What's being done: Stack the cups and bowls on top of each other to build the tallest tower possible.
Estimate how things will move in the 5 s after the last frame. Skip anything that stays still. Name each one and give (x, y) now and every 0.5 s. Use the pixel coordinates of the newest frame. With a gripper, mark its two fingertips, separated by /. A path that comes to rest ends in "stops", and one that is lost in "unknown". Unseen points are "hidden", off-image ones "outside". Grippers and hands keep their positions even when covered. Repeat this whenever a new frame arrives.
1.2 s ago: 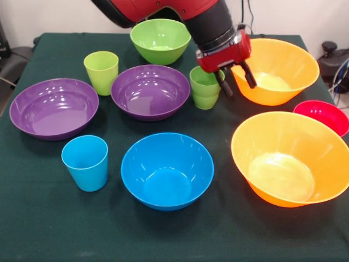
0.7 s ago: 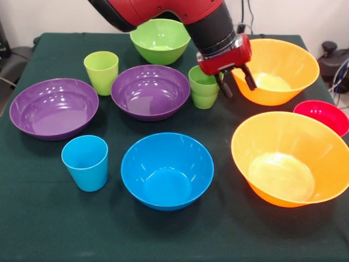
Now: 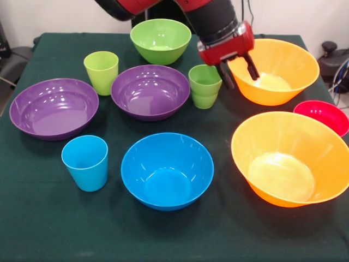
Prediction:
gripper: (255, 80)/(237, 86) (251, 68)/(232, 76) (266, 78)/(247, 86) (282, 94)/(262, 102) (294, 112)/(274, 119) (298, 115)/(277, 122) (297, 113)/(275, 120) (292, 84)/(271, 92) (284, 63)/(264, 71) (271, 63)/(253, 71) (249, 69)/(232, 76)

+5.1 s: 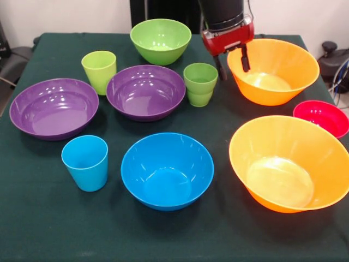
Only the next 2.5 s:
orange bowl: (273, 71) (272, 70) (268, 65) (269, 63) (271, 64) (276, 68)
gripper: (246, 71)/(229, 77) (242, 73)/(226, 80) (240, 78)/(225, 84) (240, 80)/(232, 84) (240, 80)/(234, 82) (242, 79)/(241, 80)

